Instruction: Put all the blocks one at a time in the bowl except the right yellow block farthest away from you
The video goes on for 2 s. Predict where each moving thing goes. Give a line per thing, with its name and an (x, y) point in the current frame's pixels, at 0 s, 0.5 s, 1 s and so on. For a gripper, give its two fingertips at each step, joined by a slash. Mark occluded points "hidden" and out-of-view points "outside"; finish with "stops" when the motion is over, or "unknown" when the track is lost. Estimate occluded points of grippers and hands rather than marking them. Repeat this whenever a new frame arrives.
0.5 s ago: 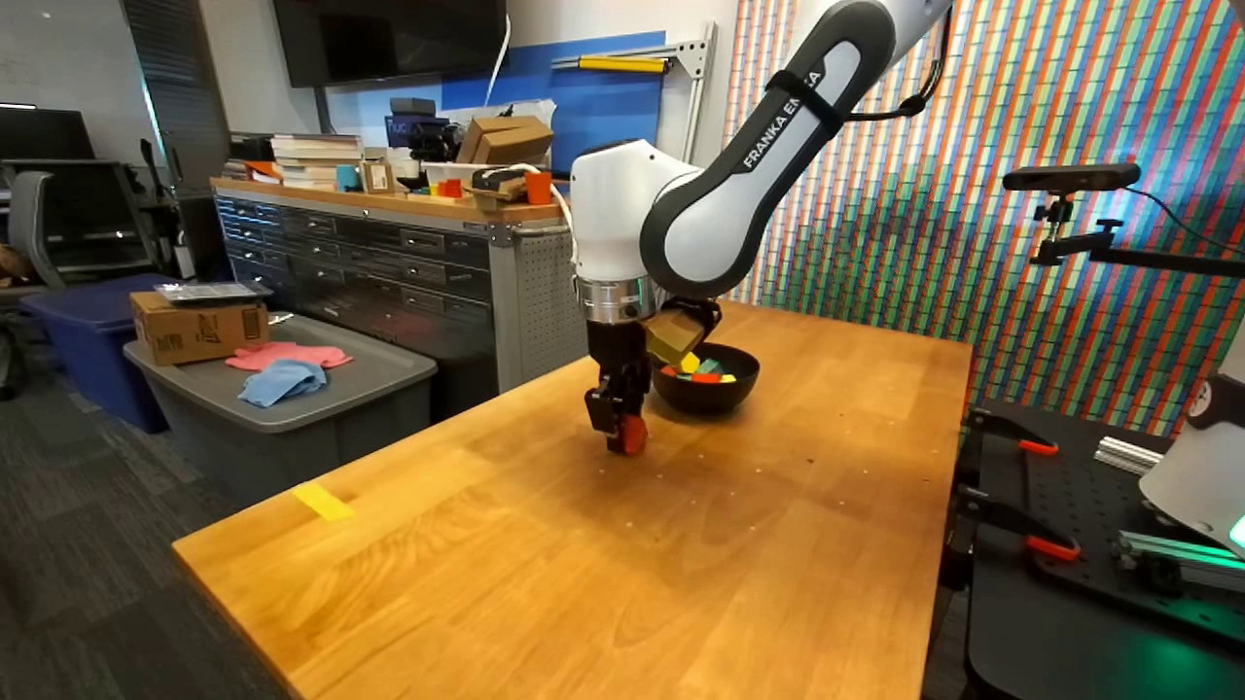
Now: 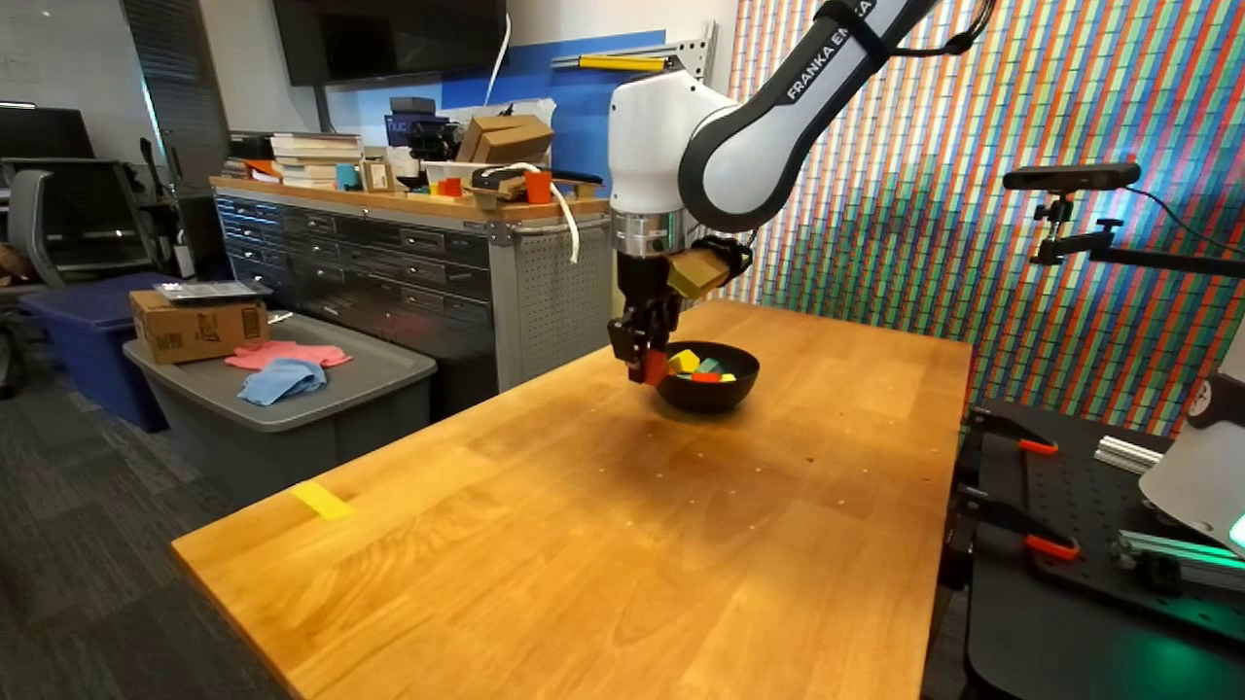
red block: (654, 367) (695, 348) (711, 354) (709, 369) (710, 369)
gripper: (656, 364)/(638, 380) (710, 338)/(689, 347) (735, 348)/(705, 359) (782, 335)/(756, 351) (869, 325)/(858, 340)

